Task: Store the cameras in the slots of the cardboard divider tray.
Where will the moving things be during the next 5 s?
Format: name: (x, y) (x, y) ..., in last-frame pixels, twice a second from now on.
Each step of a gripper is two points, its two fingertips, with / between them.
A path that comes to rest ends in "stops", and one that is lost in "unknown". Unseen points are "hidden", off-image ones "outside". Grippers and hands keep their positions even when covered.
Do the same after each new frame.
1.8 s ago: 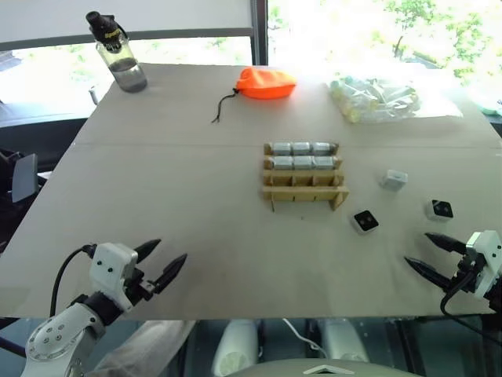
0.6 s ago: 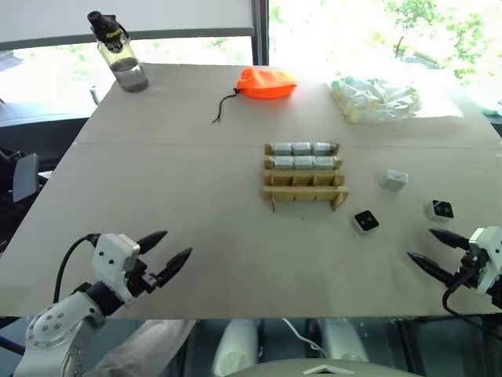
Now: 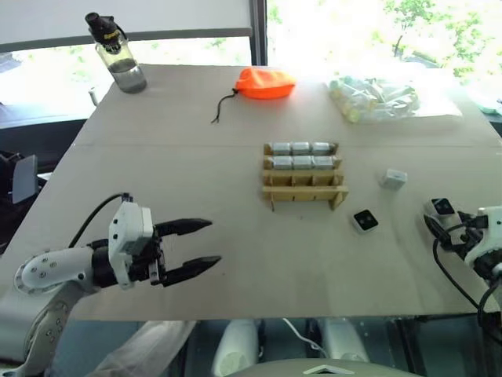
small silver camera with black face: (439, 209) (439, 209) (391, 199) (343, 189) (312, 191) (289, 192) (289, 192) (287, 173) (286, 172) (284, 176) (283, 182)
left gripper: (213, 222)/(221, 257) (218, 214)/(225, 252) (243, 196)/(249, 229) (267, 178)/(273, 206) (281, 175)/(286, 201) (285, 178)/(290, 201) (285, 182)/(288, 195) (284, 164)/(289, 179) (284, 162)/(291, 177) (281, 166)/(289, 181) (280, 170)/(283, 192)
right gripper: (453, 210)/(424, 215) (448, 209)/(429, 213) (395, 194)/(386, 206) (343, 180)/(343, 200) (311, 180)/(314, 202) (288, 181)/(293, 202) (289, 181)/(293, 201) (352, 169)/(338, 210) (385, 204)/(372, 238) (399, 214)/(386, 245) (400, 210)/(386, 241)

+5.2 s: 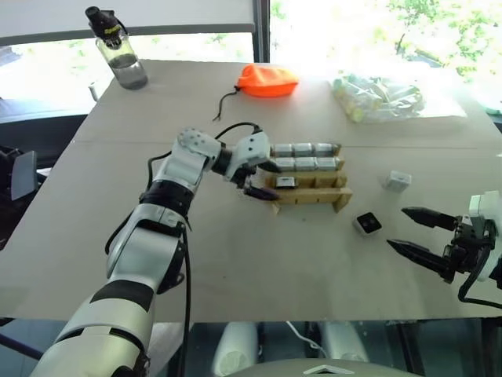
small silver camera with black face: (365, 222) (365, 222) (366, 222) (366, 221) (340, 209) (307, 193) (297, 195) (294, 192) (298, 187) (304, 180) (306, 177)
left gripper: (282, 171)/(280, 197) (266, 179)/(266, 215) (244, 192)/(246, 233) (223, 205)/(226, 251) (252, 190)/(256, 228) (289, 171)/(294, 200) (291, 176)/(296, 203) (291, 184)/(295, 198) (295, 179)/(300, 193) (301, 174)/(307, 187) (303, 169)/(310, 185)
right gripper: (401, 209)/(386, 240) (393, 212)/(376, 237) (383, 215)/(366, 232) (374, 217)/(356, 228) (344, 201)/(335, 217) (306, 181)/(309, 203) (295, 181)/(300, 203) (293, 179)/(298, 201) (333, 184)/(326, 206) (384, 190)/(361, 212) (415, 192)/(383, 215)

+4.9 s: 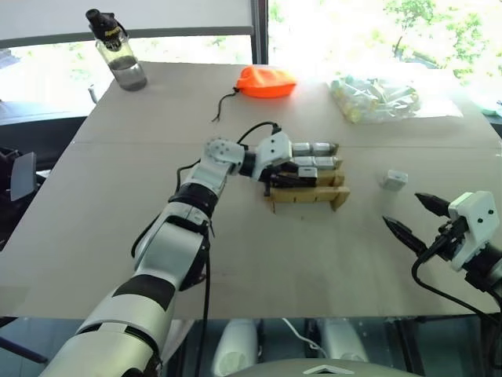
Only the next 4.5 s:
small silver camera with black face: (307, 177) (301, 179) (298, 179) stops
small silver camera: (394, 180) (394, 180) (394, 180) (394, 180) (388, 177) (379, 170) (318, 172) (319, 174) (319, 177) (318, 179)
left gripper: (304, 170)/(312, 184) (298, 165)/(301, 192) (249, 184)/(252, 221) (222, 187)/(230, 235) (220, 185)/(228, 234) (214, 181)/(223, 230) (198, 152)/(217, 188) (200, 156)/(219, 190) (201, 158)/(219, 192) (203, 160)/(221, 195)
right gripper: (415, 194)/(383, 217) (418, 186)/(385, 210) (411, 171)/(389, 198) (403, 165)/(391, 191) (395, 173)/(391, 183) (386, 165)/(382, 175) (327, 162)/(325, 177) (329, 163)/(327, 178) (328, 164)/(329, 188) (327, 163)/(332, 198)

